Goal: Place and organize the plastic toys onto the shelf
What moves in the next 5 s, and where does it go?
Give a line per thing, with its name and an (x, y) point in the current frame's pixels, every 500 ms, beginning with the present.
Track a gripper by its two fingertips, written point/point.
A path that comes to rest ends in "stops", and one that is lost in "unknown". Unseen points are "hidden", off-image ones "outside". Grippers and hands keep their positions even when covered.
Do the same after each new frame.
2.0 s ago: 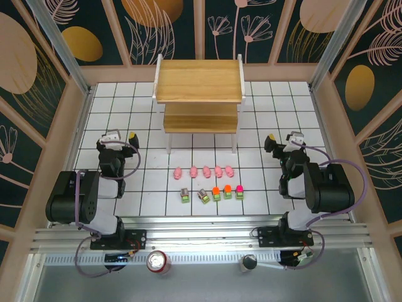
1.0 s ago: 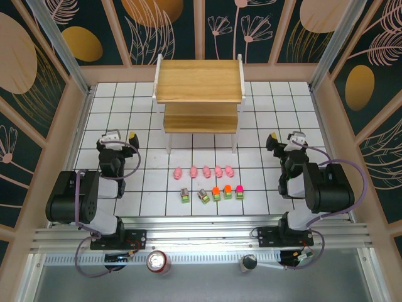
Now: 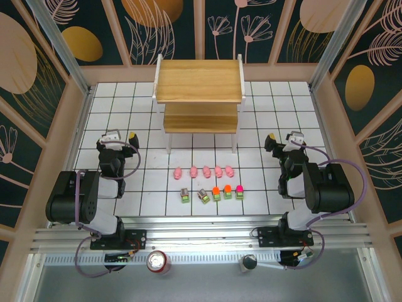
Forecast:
robot's left gripper: (108, 136)/(130, 133) (108, 138)/(130, 135) (102, 139)/(126, 135) (100, 132)/(122, 123) (125, 130)/(148, 126) (136, 142)/(158, 141) (136, 157)/(157, 157) (145, 163)/(164, 164) (159, 169)/(176, 173) (160, 166)/(178, 171) (160, 166)/(178, 171)
robot's right gripper: (273, 134)/(294, 138) (272, 135)/(292, 137) (275, 134)/(295, 137) (283, 120)/(305, 128) (269, 120)/(291, 130) (251, 140)/(274, 147) (244, 153)/(266, 157) (236, 170)/(256, 173) (235, 184)/(250, 185) (237, 191)/(248, 192) (235, 193)/(246, 193)

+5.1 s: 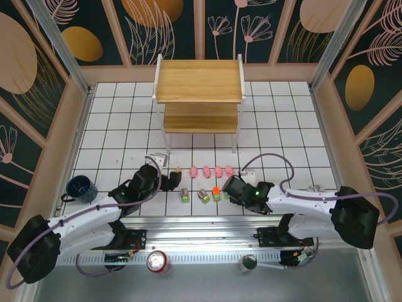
robot's right gripper: (235, 193)/(246, 194) (237, 195)/(246, 195) (238, 194)/(247, 194) (239, 193)/(245, 193) (236, 180)/(242, 180) (225, 152)/(231, 153) (226, 132)/(232, 132) (222, 126)/(228, 126) (222, 125)/(227, 125) (225, 124)/(230, 124) (223, 122)/(233, 123)

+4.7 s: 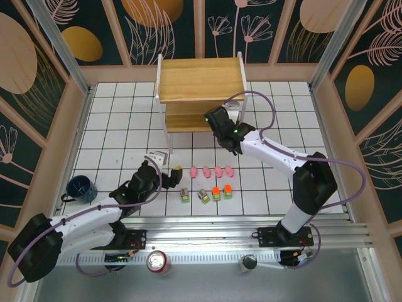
robot's left gripper: (159, 161)/(179, 167) (160, 161)/(179, 167) (160, 161)/(179, 167) (162, 162)/(181, 168) (174, 167)/(192, 177) (172, 169)/(190, 179) stops
robot's right gripper: (225, 123)/(231, 124) (223, 122)/(233, 123) (221, 123)/(232, 125) (220, 131)/(231, 133) (221, 164)/(231, 163) (224, 186)/(234, 185) (224, 191)/(234, 190) (224, 193)/(233, 192) (224, 194)/(233, 194) (225, 195)/(232, 194) (229, 191)/(235, 190)

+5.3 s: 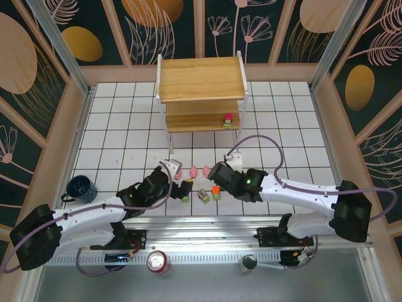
robot's right gripper: (226, 176)/(232, 175) (226, 144)/(233, 145) (219, 130)/(225, 130) (213, 124)/(219, 125) (214, 125)/(220, 125) (213, 124)/(221, 124) (213, 124)/(222, 124) (215, 125)/(225, 125) (213, 140)/(223, 140) (213, 166)/(222, 165) (211, 184)/(222, 183)

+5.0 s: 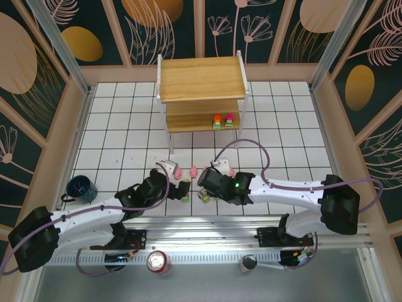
robot's right gripper: (211, 184)/(221, 182) (214, 193)/(224, 191) (212, 195)/(223, 194) (214, 197)/(223, 195) (215, 197)/(224, 195) (214, 196)/(223, 194) (218, 195)/(224, 194) (215, 182)/(220, 181) (212, 153)/(217, 153) (210, 131)/(215, 131) (204, 124)/(209, 124)

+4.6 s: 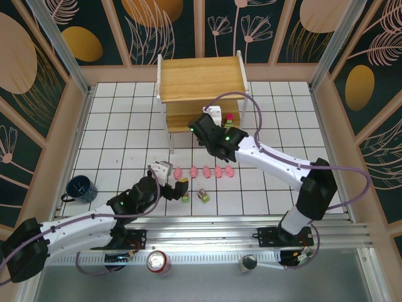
robot's right gripper: (208, 130)/(213, 129) (204, 124)/(209, 124) (203, 124)/(208, 124) (203, 123)/(209, 123) (202, 123)/(210, 123) (202, 124)/(211, 124) (203, 126)/(214, 126) (200, 140)/(211, 139) (207, 170)/(217, 167) (203, 190)/(213, 185) (201, 196)/(211, 191)

